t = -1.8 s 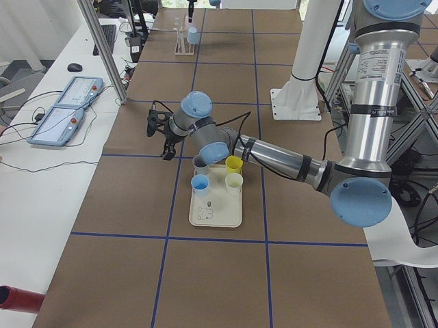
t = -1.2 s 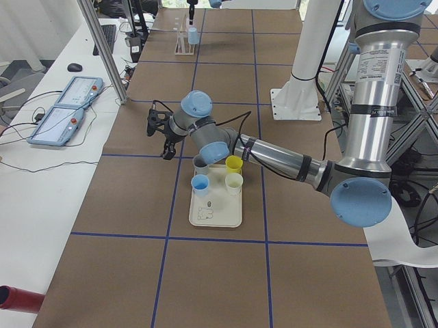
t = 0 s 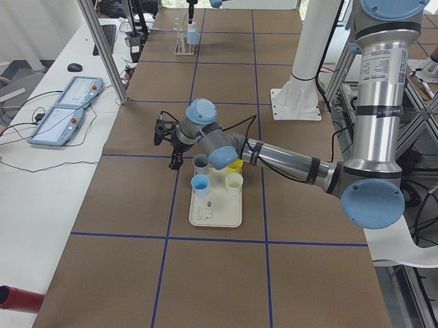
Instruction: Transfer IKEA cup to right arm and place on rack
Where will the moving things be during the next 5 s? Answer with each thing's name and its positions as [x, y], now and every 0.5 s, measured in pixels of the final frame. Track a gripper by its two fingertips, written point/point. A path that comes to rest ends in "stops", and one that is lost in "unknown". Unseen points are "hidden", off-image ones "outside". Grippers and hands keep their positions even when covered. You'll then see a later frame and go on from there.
blue cup: [200, 184] [200, 184] [200, 184] [200, 184] [200, 184] [197, 179] [189, 161] [183, 148] hidden hidden hidden
robot's left gripper: [171, 166]/[173, 146] [191, 191]/[193, 172] [199, 197]/[201, 180] [201, 197]/[202, 184] [201, 196]/[203, 185] [203, 191]/[203, 187] [188, 178]/[188, 178] [186, 139]/[186, 138] [207, 99]/[207, 98] [223, 68]/[223, 67] [238, 50]/[237, 49]
robot's right gripper: [191, 26]/[192, 21] [192, 25]/[192, 20] [192, 25]/[192, 20] [194, 23]/[193, 19] [201, 15]/[201, 11] [205, 16]/[205, 12] [207, 21]/[208, 17] [208, 27]/[209, 25] [212, 33]/[214, 34] [220, 29]/[221, 35] [229, 20]/[229, 31]

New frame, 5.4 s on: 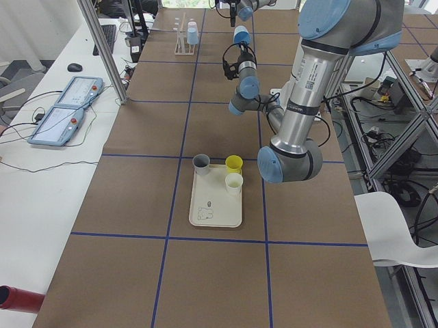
blue cup: [242, 36] [241, 33] [240, 30] [241, 28] [242, 27] [244, 27] [244, 27] [244, 27] [237, 26] [229, 26] [220, 26]
robot's left gripper: [244, 44]/[244, 44] [243, 39]/[243, 39] [242, 36]/[242, 36] [243, 36]/[243, 36] [246, 35]/[246, 35] [247, 34]/[247, 33] [246, 35]/[246, 34] [246, 34]/[246, 34] [247, 34]/[246, 33] [246, 39]/[241, 27] [227, 59]/[222, 44]
robot's right gripper: [234, 15]/[233, 28] [239, 15]/[239, 31] [240, 14]/[242, 32] [241, 15]/[243, 32] [240, 15]/[242, 33] [240, 16]/[243, 34] [241, 16]/[244, 34] [241, 18]/[243, 34] [242, 19]/[243, 33] [241, 18]/[243, 32] [225, 20]/[225, 32]

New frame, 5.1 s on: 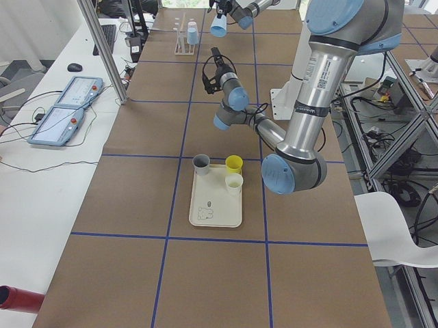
blue cup: [218, 26] [210, 18] [203, 10] [195, 2] [194, 5] [193, 8] [193, 11] [193, 14] [193, 16] [194, 19] [194, 20]
robot's left gripper: [218, 66]/[213, 49] [188, 88]/[184, 67] [169, 107]/[168, 86] [157, 125]/[161, 106] [155, 129]/[160, 111] stops
robot's right gripper: [219, 20]/[219, 30] [200, 8]/[199, 13] outside [196, 2]/outside [196, 8]/[196, 4] [194, 11]/[193, 7] [194, 14]/[194, 10] [194, 16]/[193, 12] [194, 17]/[193, 13] [194, 20]/[194, 16] [194, 22]/[194, 17]

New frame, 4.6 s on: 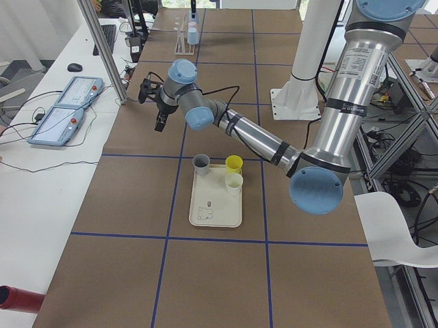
robot's left gripper: [157, 129]/[162, 111] [157, 129]/[162, 111] [158, 131]/[164, 113] [171, 152]/[176, 134] [200, 184]/[202, 166] [218, 188]/[220, 170] [229, 195]/[230, 178] [233, 198]/[234, 181] [233, 198]/[234, 187] [233, 192]/[233, 191] [225, 193]/[225, 193]

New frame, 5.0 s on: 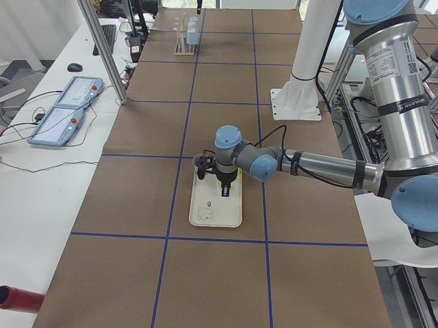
cream cup: [227, 184] [219, 140] [212, 96] [212, 66] [217, 50] [223, 33] [227, 32] [232, 31] [235, 30] stops
robot's left gripper: [225, 194]/[225, 193] [213, 156]/[213, 155] [208, 100]/[208, 100] [216, 69]/[216, 68] [217, 56]/[216, 56] [227, 43]/[226, 42] [236, 41]/[236, 41] [240, 39]/[239, 38] stops
robot's right gripper: [200, 16]/[199, 13] [201, 22]/[202, 18] [203, 26]/[205, 25] [210, 29]/[214, 34] [226, 31]/[229, 43] [232, 24]/[235, 40] [233, 17]/[236, 35] [236, 18]/[239, 36] stops

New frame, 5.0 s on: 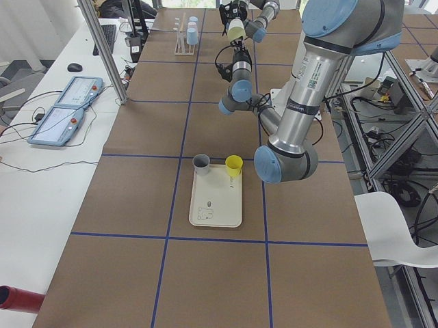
cream cup: [235, 30] [236, 30] [237, 31] [232, 31] [222, 30] [213, 30] [198, 26] [183, 21] [169, 16] [166, 16] [167, 19]
robot's left gripper: [241, 39]/[241, 38] [241, 39]/[241, 38] [242, 39]/[241, 38] [241, 46]/[235, 38] [216, 78]/[209, 60] [191, 107]/[188, 85] [176, 128]/[176, 106] [163, 146]/[165, 126] [165, 152]/[165, 132] [166, 149]/[167, 129] [167, 146]/[168, 127]
robot's right gripper: [236, 19]/[239, 38] [235, 20]/[239, 38] [236, 24]/[238, 37] [236, 22]/[238, 36] [227, 22]/[229, 34] [217, 25]/[217, 35] [200, 24]/[200, 29] [183, 17]/[184, 17] [168, 13]/[168, 11] [168, 18]/[168, 15] [169, 20]/[169, 17]

